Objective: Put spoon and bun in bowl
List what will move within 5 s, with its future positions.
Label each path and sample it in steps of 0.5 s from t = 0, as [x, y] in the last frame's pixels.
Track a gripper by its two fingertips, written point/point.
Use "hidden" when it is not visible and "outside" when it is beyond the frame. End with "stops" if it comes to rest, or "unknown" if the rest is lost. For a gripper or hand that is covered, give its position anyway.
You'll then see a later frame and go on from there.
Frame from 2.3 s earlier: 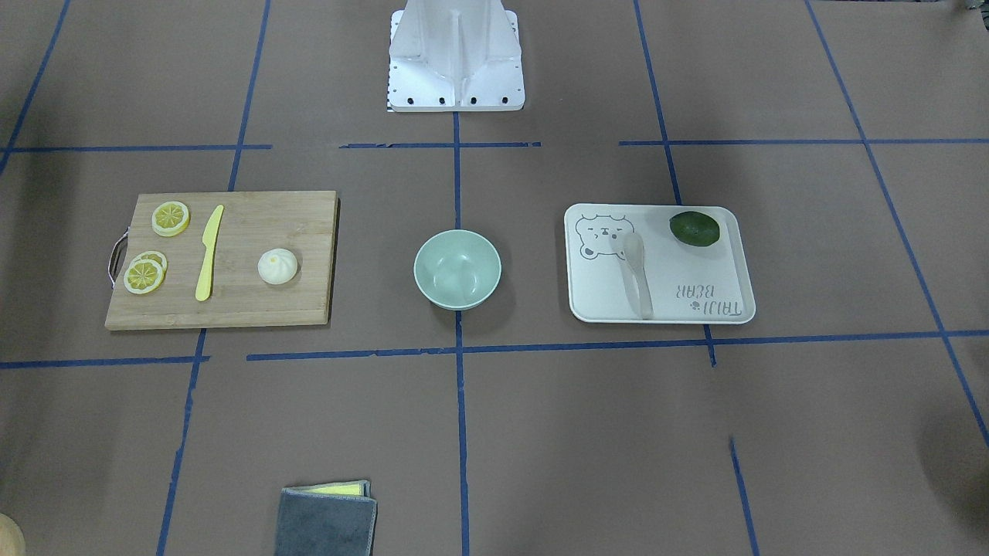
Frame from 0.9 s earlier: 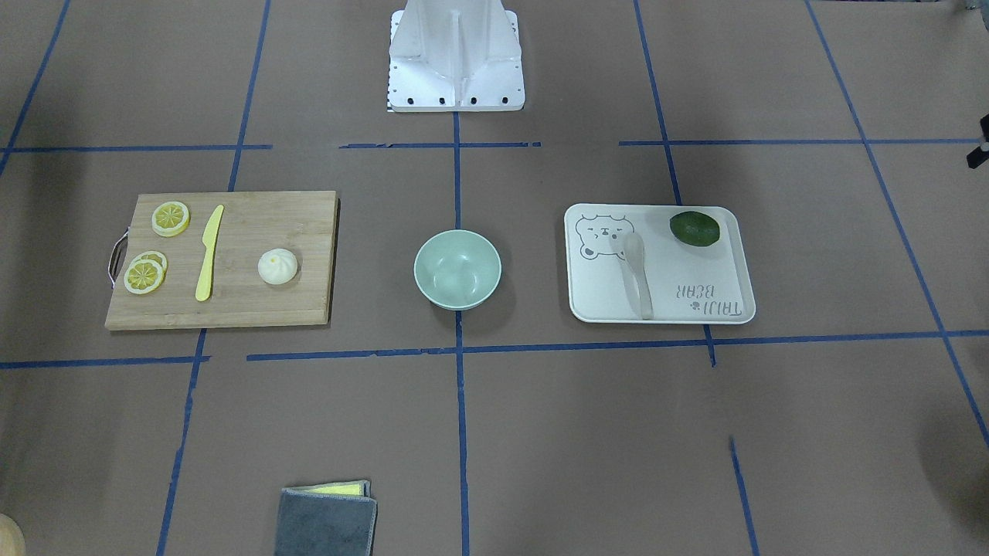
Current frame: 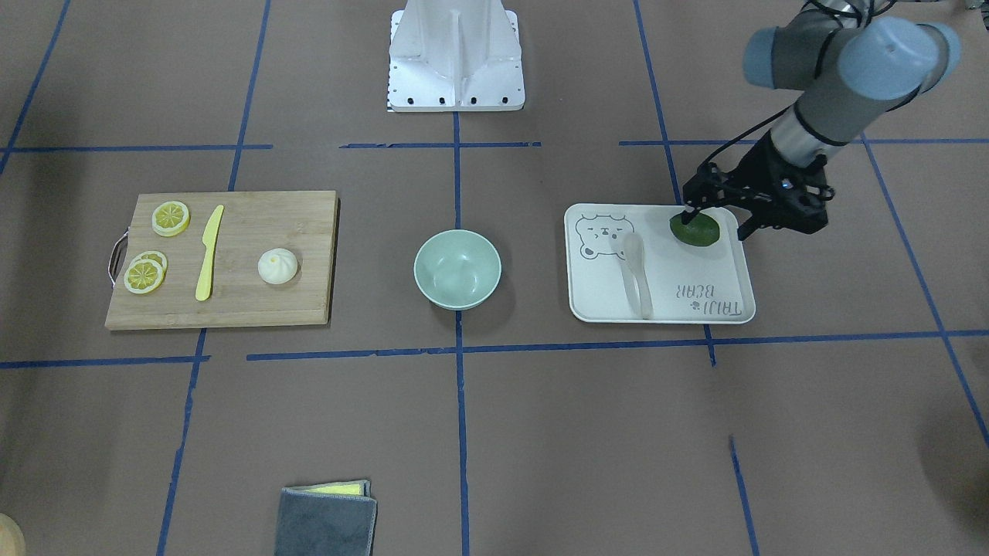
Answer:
white spoon: [635, 272] [635, 272] [635, 272] [635, 272] [626, 270] [584, 264] [544, 271] [504, 282] [465, 293] stops
robot's left gripper: [741, 237]/[689, 222] [689, 270]/[639, 261] [672, 284]/[626, 277] [658, 289]/[623, 285] [644, 288]/[635, 287] [601, 278]/[592, 276] [488, 271]/[478, 269] [448, 280]/[438, 277] [468, 282]/[448, 276] [501, 283]/[448, 267] [581, 272]/[526, 255]
robot's right gripper: outside outside outside outside outside outside outside [44, 173]/outside [147, 197]/[91, 205] [253, 222]/[198, 222] [301, 255]/[247, 254]

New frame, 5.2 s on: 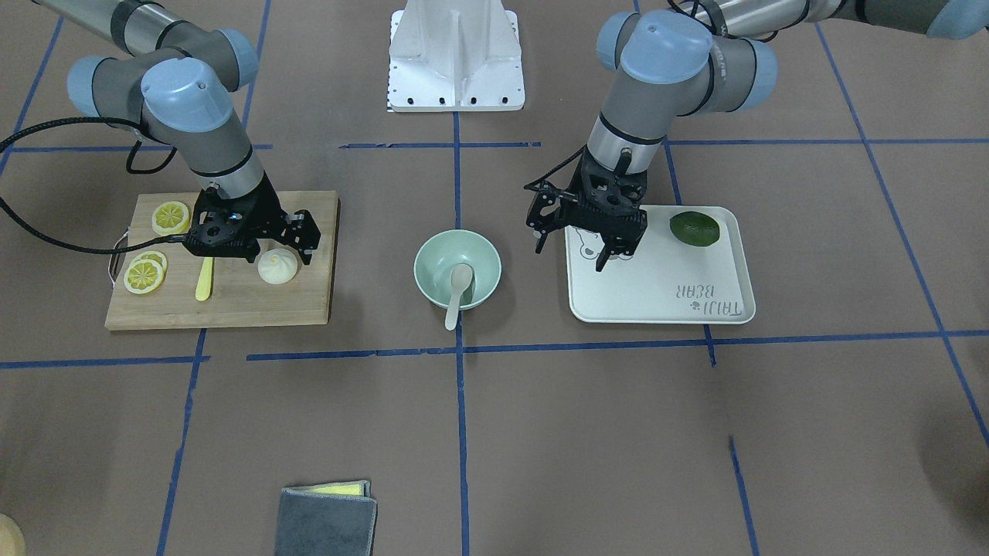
white round bun: [278, 266] [293, 264] [307, 262] [346, 262] [397, 264] [448, 265] [460, 266] stops
robot's left gripper: [595, 269]/[540, 252] [598, 269]/[542, 252] [606, 269]/[549, 251] [669, 257]/[611, 234] [718, 252]/[655, 225] [721, 253]/[658, 227] [757, 256]/[693, 230] [865, 261]/[796, 234] outside/[938, 213] outside/[980, 194] outside/[981, 193]
robot's right gripper: [306, 263]/[254, 261] [297, 268]/[261, 267] [290, 264]/[283, 264] [375, 254]/[369, 253] [449, 259]/[444, 258] [462, 259]/[444, 257] [444, 253]/[395, 245] [296, 251]/[243, 245] [79, 237]/[16, 240] outside outside

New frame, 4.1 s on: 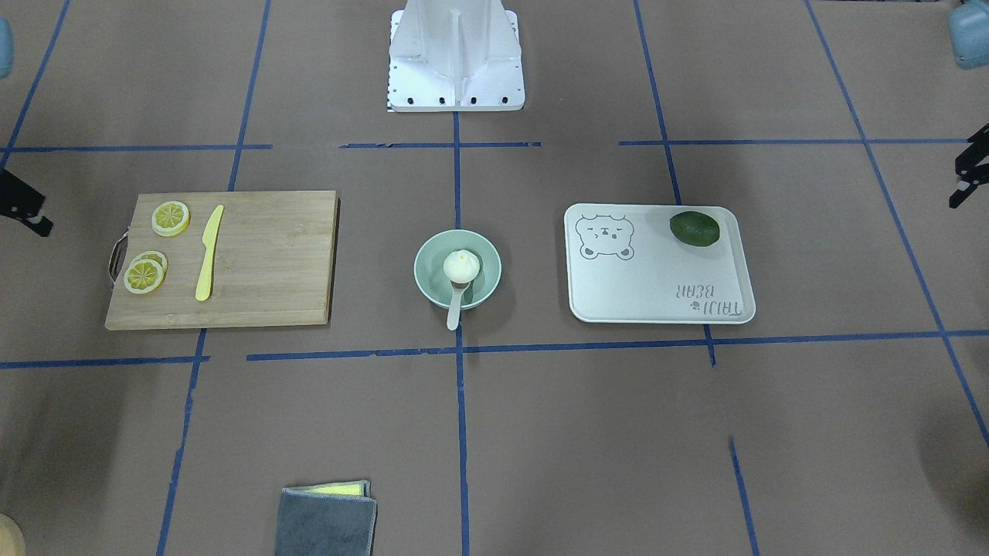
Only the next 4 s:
robot's left gripper: outside/[955, 208] outside/[981, 194] outside/[982, 192] outside/[982, 187] outside/[982, 183] outside outside outside outside
robot's right gripper: [48, 232]/outside outside outside outside outside outside outside stops

